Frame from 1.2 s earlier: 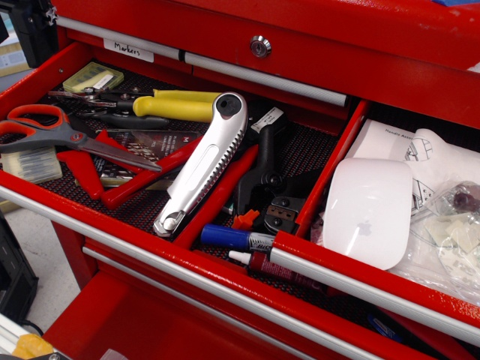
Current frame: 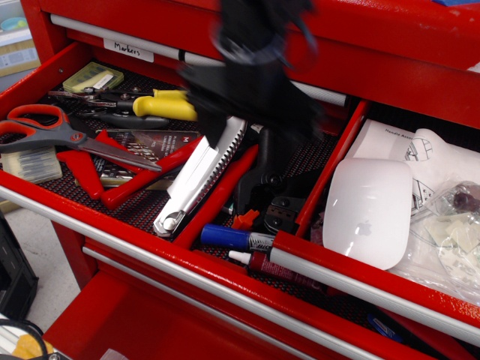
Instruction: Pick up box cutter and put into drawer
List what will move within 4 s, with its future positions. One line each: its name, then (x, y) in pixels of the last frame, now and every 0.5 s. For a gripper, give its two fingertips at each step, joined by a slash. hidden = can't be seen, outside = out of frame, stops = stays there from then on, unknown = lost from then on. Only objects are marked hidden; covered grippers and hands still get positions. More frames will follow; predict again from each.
silver box cutter: (205, 164) (205, 164) (205, 164) (207, 164) (211, 149) (235, 127) (321, 160) (407, 192) (461, 214)
black robot gripper: (212, 146)/(283, 163) (208, 154)/(270, 171) (196, 152)/(250, 170) (191, 157)/(240, 175) (191, 147)/(239, 164) (215, 122)/(263, 138) (294, 139)/(347, 144) (374, 155)/(430, 150) (421, 164)/(478, 154)

